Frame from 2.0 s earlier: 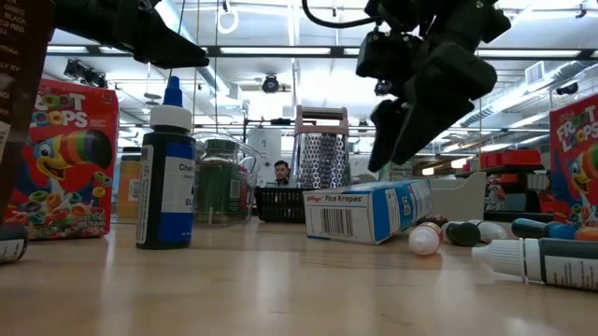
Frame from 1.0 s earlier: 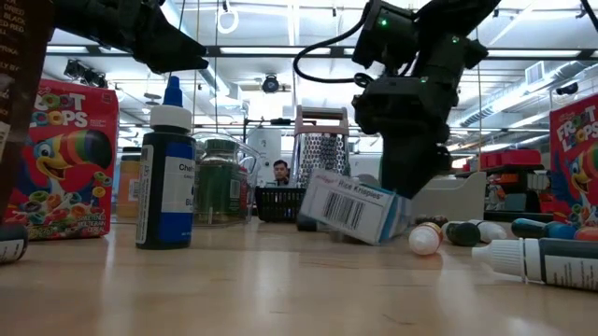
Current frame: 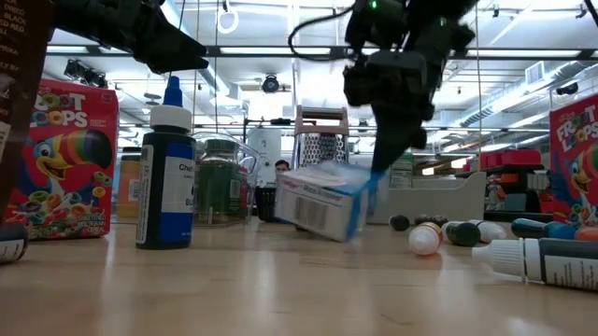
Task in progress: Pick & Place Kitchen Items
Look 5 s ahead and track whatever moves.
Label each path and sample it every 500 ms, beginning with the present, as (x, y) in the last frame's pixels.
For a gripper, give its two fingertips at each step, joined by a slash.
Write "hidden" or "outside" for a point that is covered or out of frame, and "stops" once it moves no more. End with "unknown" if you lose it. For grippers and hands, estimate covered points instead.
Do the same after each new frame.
blue Rice Krispies box: (332, 199) (381, 164) (422, 136) (417, 145) (397, 155) (383, 157) (376, 160) (380, 179) (389, 196) stops
light grey plastic bin: (422, 199) (422, 199) (422, 199) (422, 199) (416, 199) (403, 199) (397, 198) stops
green cereal box: (396, 185) (396, 185) (396, 185) (396, 185) hidden hidden hidden (377, 185) stops
black plastic basket: (300, 204) (300, 204) (300, 204) (300, 204) (300, 204) (297, 204) (291, 204) (288, 204) stops
robot's right gripper: (378, 170)/(378, 170) (415, 107)/(415, 107) (438, 97)/(438, 97) (422, 101)/(422, 101) (409, 127)/(409, 127) (397, 125)/(397, 125) (398, 135)/(398, 135) (395, 139)/(399, 132) (400, 154)/(403, 145) (419, 178)/(420, 169) (425, 193)/(424, 183)

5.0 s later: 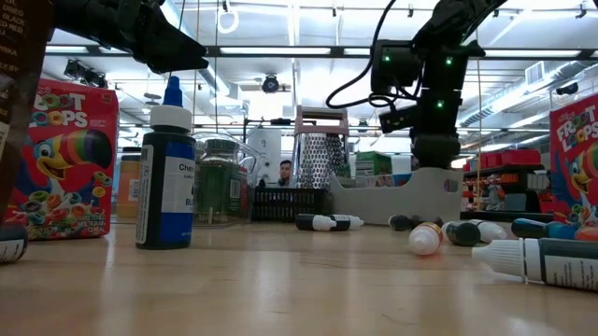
blue Rice Krispies box: (391, 196) (402, 193) (403, 163) (410, 152) (400, 164) (399, 176) (406, 180) stops
robot's right gripper: (425, 193)/(424, 183) (438, 187)/(436, 183) (427, 150)/(423, 145) (432, 131)/(425, 127) (410, 133)/(398, 127) (399, 145)/(381, 136) (397, 124)/(384, 108) (408, 153)/(405, 145) (406, 155)/(406, 155) (408, 180)/(408, 180) (408, 187)/(408, 187)

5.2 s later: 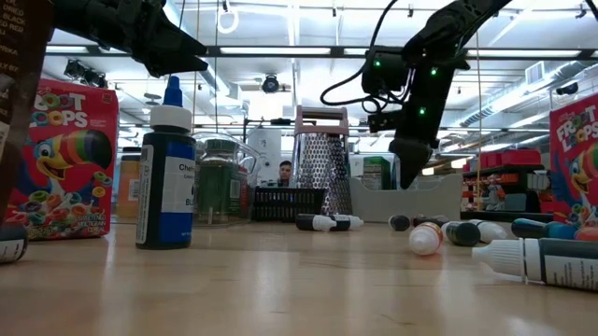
red Froot Loops box: (592, 168) (592, 168) (592, 168) (592, 168) (592, 168) (592, 168) (592, 168) (594, 169) (594, 169) (586, 169) (576, 169)
small blue food coloring bottle: (545, 231) (545, 231) (545, 231) (545, 231) (545, 231) (545, 231) (545, 231) (545, 231) (539, 230) (511, 230) (494, 230)
small yellow-orange food coloring bottle: (592, 238) (592, 238) (592, 238) (592, 238) (592, 238) (592, 238) (592, 238) (592, 238) (589, 238) (574, 237) (556, 237)
robot's right gripper: (405, 187)/(405, 187) (395, 185)/(395, 185) (377, 157)/(377, 157) (374, 78)/(373, 79) (365, 70)/(359, 75) (478, 50)/(436, 81) outside/(537, 43) outside outside (572, 80)/(501, 88) outside/(537, 35)

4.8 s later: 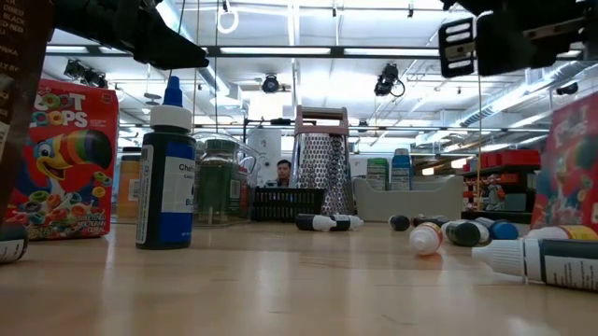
red Froot Loops box: (581, 169) (570, 170) (581, 168) (577, 168) (576, 170) (565, 157) (488, 118) (429, 122) (423, 167) (416, 187) (418, 188)
small yellow-orange food coloring bottle: (564, 237) (546, 237) (544, 237) (551, 237) (548, 237) (537, 236) (514, 233) stops
robot's right gripper: outside/(534, 59) outside (465, 31)/(430, 52) (533, 96)/(513, 124) (575, 113)/(554, 139) (547, 133)/(545, 135) (451, 60)/(451, 60) (434, 89)/(434, 89) (425, 144)/(425, 144) (415, 161)/(415, 161) (410, 161)/(412, 160)

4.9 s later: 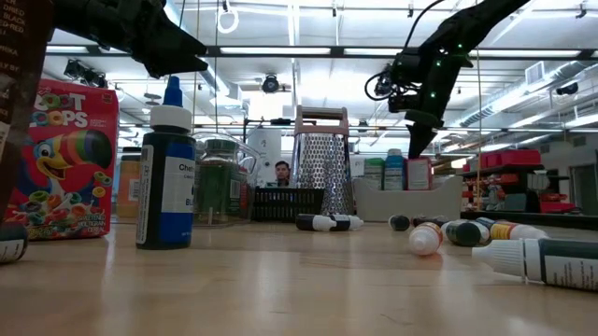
red Froot Loops box: (60, 160) (60, 160) (60, 160) (60, 160) (60, 160) (60, 160) (59, 161) (82, 148) (151, 125) (232, 99) (313, 74)
robot's left gripper: (207, 65)/(206, 51) (207, 65)/(206, 51) (207, 64)/(206, 46) (215, 40)/(201, 11) (198, 50)/(182, 31) (111, 103)/(96, 79) (95, 127)/(77, 106) (94, 105)/(92, 104) (181, 25)/(181, 25) (269, 43)/(269, 43) (296, 37)/(296, 37)
robot's right gripper: (410, 161)/(412, 160) (412, 148)/(416, 146) (374, 62)/(373, 73) (348, 26)/(339, 38) (349, 5)/(340, 17) (346, 14)/(339, 25) (343, 21)/(338, 32) (342, 26)/(337, 35) (338, 17)/(336, 26) (326, 5)/(321, 14) (317, 31)/(311, 39)

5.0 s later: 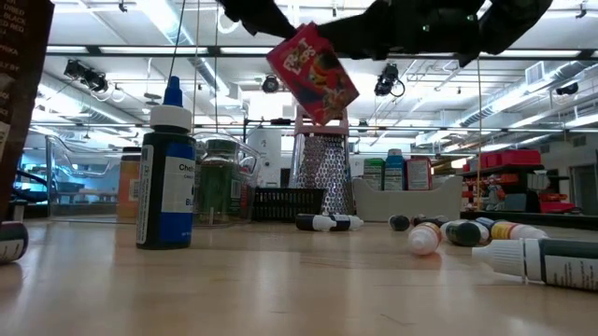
red Froot Loops box: (313, 74) (322, 82) (332, 89) (341, 97) (398, 114) (444, 132) (446, 151) (443, 174) (444, 186) stops
robot's left gripper: (296, 37)/(296, 37) (306, 42)/(306, 41) (306, 43)/(306, 42) (287, 52)/(290, 54) (272, 35)/(276, 35) (272, 36)/(276, 37) (273, 36)/(276, 37) (273, 36)/(276, 37) (273, 36)/(276, 37) (270, 31)/(273, 31) (219, 1)/outside
robot's right gripper: (317, 31)/(311, 39) (316, 52)/(313, 53) (316, 53)/(314, 54) (327, 74)/(330, 74) (403, 80)/(416, 78) (429, 110)/(443, 110) (430, 133)/(445, 132) (422, 138)/(444, 137) (416, 137)/(442, 132) (371, 111)/(391, 103) (336, 103)/(344, 98)

